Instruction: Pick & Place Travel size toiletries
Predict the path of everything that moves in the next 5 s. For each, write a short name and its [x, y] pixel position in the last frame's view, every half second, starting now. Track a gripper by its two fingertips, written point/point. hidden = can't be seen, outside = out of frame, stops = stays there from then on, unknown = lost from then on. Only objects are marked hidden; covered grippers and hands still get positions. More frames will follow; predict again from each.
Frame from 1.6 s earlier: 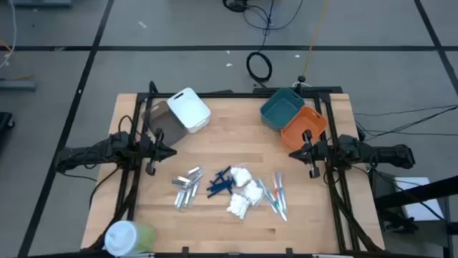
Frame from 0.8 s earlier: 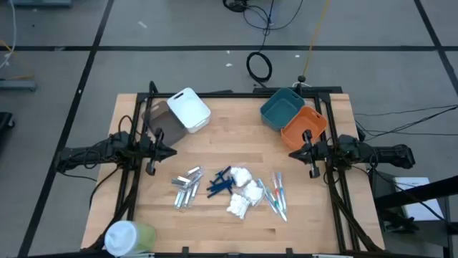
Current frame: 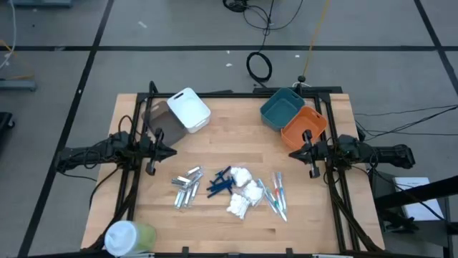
robot's right gripper: [287, 157]/[287, 157] [287, 156]/[287, 156] [287, 156]/[287, 156] [287, 156]/[287, 156] [287, 141]/[287, 141] [287, 141]/[287, 141] [287, 141]/[287, 141] [288, 140]/[288, 140] [293, 140]/[293, 140] [277, 173]/[274, 162] [272, 186]/[276, 179]

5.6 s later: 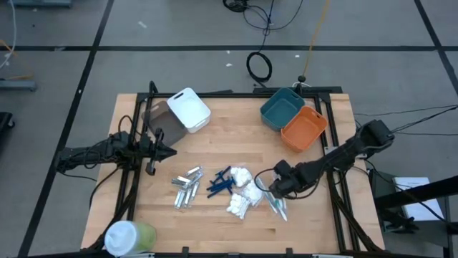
light blue wrapped toothbrush: [282, 190] [293, 181] [286, 183] [286, 184] [286, 184] [286, 184] [283, 176] [282, 151] [295, 130] [304, 127] [302, 131]
pink wrapped toothbrush: [278, 191] [286, 180] [272, 183] stops
robot's right gripper: [278, 182]/[284, 176] [288, 172]/[295, 167] [271, 177]/[276, 171] [278, 182]/[283, 176] [286, 190]/[292, 184] [290, 187]/[293, 184] [283, 184]/[283, 183] [280, 146]/[281, 145] [294, 128]/[295, 128] [303, 124]/[304, 124] [304, 126]/[310, 125]

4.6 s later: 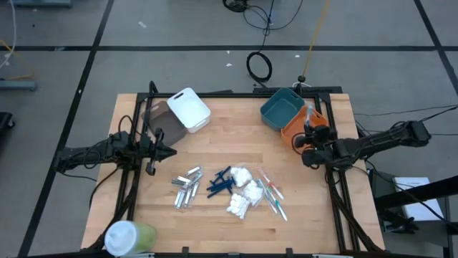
pink wrapped toothbrush: [270, 184] [270, 184] [270, 184] [270, 184] [270, 184] [272, 181] [273, 174] [288, 142] [302, 129] stops
robot's right gripper: [305, 124]/[306, 124] [304, 126]/[310, 125] [275, 133]/[281, 126] [262, 169]/[265, 159] [261, 179]/[264, 171] [263, 174]/[265, 169] [263, 169]/[263, 168] [278, 133]/[279, 132] [304, 114]/[306, 113] [307, 115]/[312, 114] [296, 113]/[306, 109]

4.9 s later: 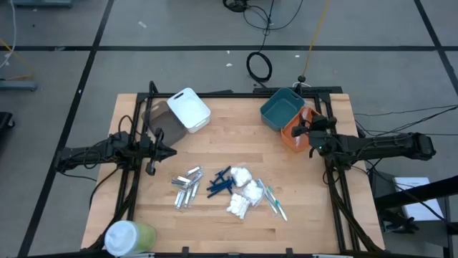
green and white wrapped toothbrush: [278, 204] [278, 204] [278, 204] [278, 204] [278, 204] [280, 199] [283, 192] [284, 172] [298, 143] [304, 132] [305, 133]
robot's right gripper: [300, 112]/[311, 110] [273, 139]/[278, 129] [267, 191]/[271, 180] [277, 209]/[281, 200] [277, 202]/[282, 194] [285, 197]/[287, 193] [285, 192]/[285, 191] [279, 159]/[280, 158] [297, 129]/[298, 128] [306, 123]/[308, 123] [304, 124]/[309, 123]

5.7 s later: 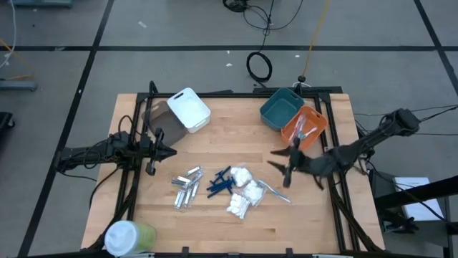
blue wrapped toothbrush: [274, 191] [274, 191] [274, 191] [275, 190] [279, 187] [288, 165] [295, 141] [300, 133] [305, 126] [299, 126] [298, 126]
robot's right gripper: [268, 159]/[270, 151] [268, 188]/[270, 180] [273, 194]/[275, 187] [275, 193]/[277, 186] [278, 189]/[278, 188] [281, 168]/[282, 168] [296, 132]/[297, 132] [305, 125]/[306, 125] [304, 125]/[308, 124] [302, 124]/[308, 123] [300, 124]/[306, 122]

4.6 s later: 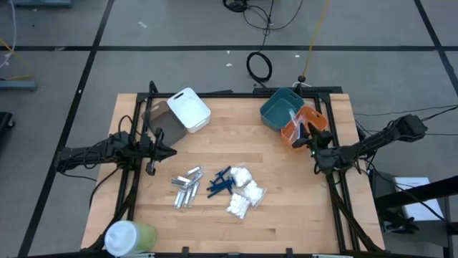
blue wrapped toothbrush: [297, 126] [298, 126] [298, 126] [298, 126] [298, 126] [298, 126] [298, 126] [298, 125] [299, 126] [305, 131] [306, 135]
robot's right gripper: [302, 124]/[309, 123] [298, 123]/[305, 120] [304, 100]/[313, 97] [262, 123]/[267, 117] [283, 115]/[289, 111] [287, 115]/[293, 110] [288, 112]/[294, 108] [290, 110]/[291, 110] [295, 105]/[295, 105] [310, 120]/[310, 120] [302, 121]/[308, 118]

